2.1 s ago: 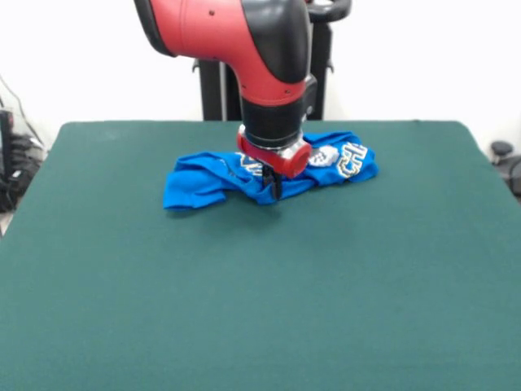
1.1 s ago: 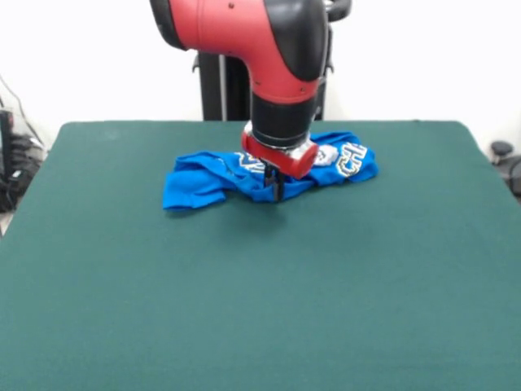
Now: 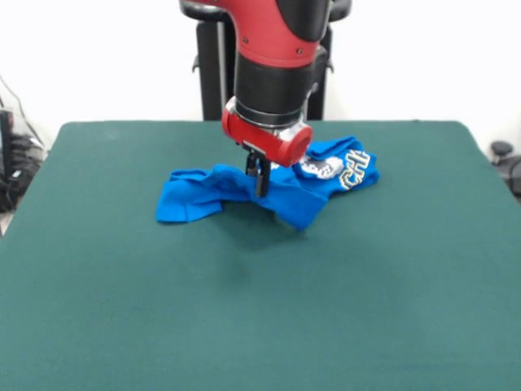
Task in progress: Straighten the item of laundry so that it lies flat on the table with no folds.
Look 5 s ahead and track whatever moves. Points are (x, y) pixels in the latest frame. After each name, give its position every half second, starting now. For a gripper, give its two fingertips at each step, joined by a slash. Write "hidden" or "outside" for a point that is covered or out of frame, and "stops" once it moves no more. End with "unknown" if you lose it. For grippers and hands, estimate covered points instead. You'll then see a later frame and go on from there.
blue printed t-shirt: (269, 185) (270, 186) (271, 187) (273, 187) (277, 187) (280, 188) (285, 193) (290, 199) (292, 202) (297, 205) (306, 212)
gripper: (256, 195)/(256, 195) (256, 195)/(256, 195) (258, 196)/(258, 196) (267, 196)/(267, 196) (286, 191)/(286, 191) (292, 182)/(292, 182) (295, 181)/(295, 181) (302, 179)/(302, 179) (304, 180)/(304, 180) (319, 181)/(319, 181) (344, 184)/(344, 184)

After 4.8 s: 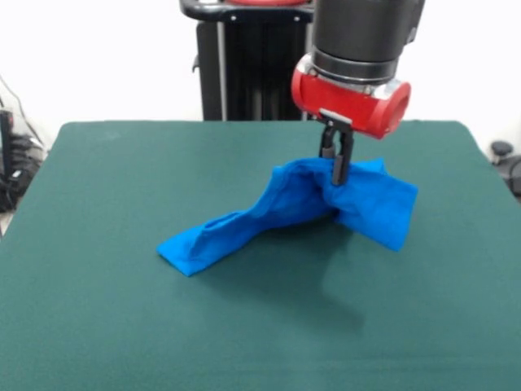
blue printed t-shirt: (303, 209) (310, 216) (312, 219) (317, 263) (319, 283) stops
gripper: (339, 183)/(339, 183) (351, 185)/(351, 185) (352, 187)/(349, 185) (370, 194)/(335, 179) (370, 194)/(335, 179) (362, 206)/(327, 189) (335, 236)/(312, 214) (292, 244)/(275, 221) (281, 249)/(264, 225) (297, 254)/(279, 231) (334, 258)/(314, 235)

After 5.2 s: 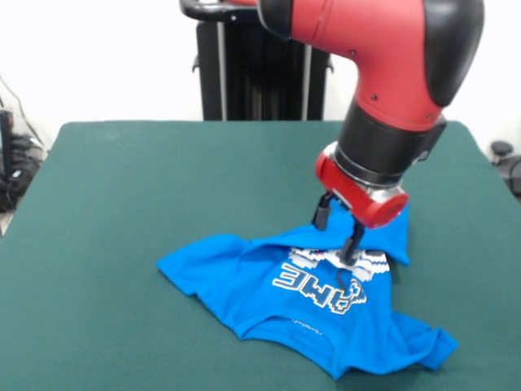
gripper: (342, 258)/(321, 236) (356, 260)/(336, 237) (351, 264)/(331, 241) (342, 268)/(324, 245) (341, 272)/(323, 249) (340, 271)/(322, 249) (340, 271)/(322, 249) (337, 270)/(322, 251) (328, 261)/(328, 261) (327, 261)/(327, 261) (317, 244)/(317, 244)

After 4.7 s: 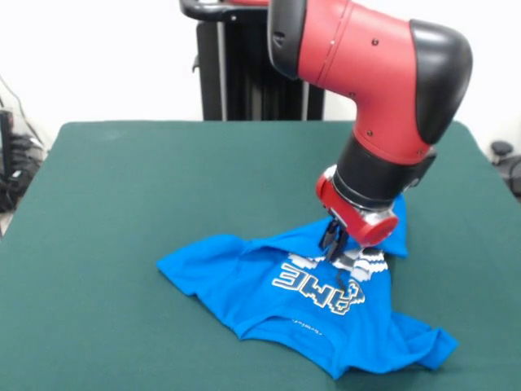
blue printed t-shirt: (318, 282) (316, 281) (314, 279) (313, 278) (313, 277) (311, 276) (309, 276) (309, 275) (302, 268) (281, 252) (268, 241)
gripper: (326, 258)/(326, 258) (312, 238)/(312, 238) (290, 222)/(290, 222) (292, 217)/(292, 217) (290, 214)/(290, 214) (273, 209)/(273, 209) (266, 209)/(266, 209) (265, 204)/(265, 204) (261, 194)/(261, 194) (234, 177)/(234, 177) (222, 173)/(222, 173)

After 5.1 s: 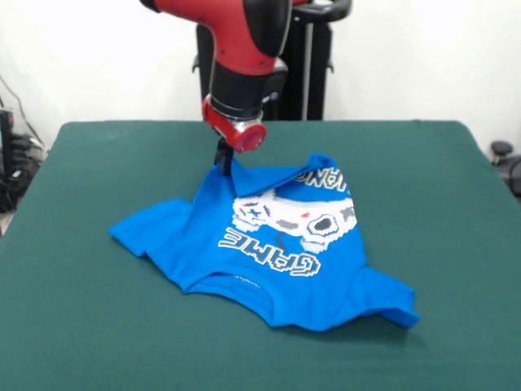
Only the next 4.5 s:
blue printed t-shirt: (265, 239) (265, 237) (254, 227) (238, 213) (233, 209) stops
gripper: (221, 173)/(221, 173) (222, 171)/(222, 171) (206, 168)/(206, 168) (181, 160)/(181, 160) (189, 164)/(183, 158) (194, 168)/(179, 155) (193, 168)/(179, 155) (185, 156)/(171, 142) (186, 162)/(171, 146) (194, 179)/(179, 164)

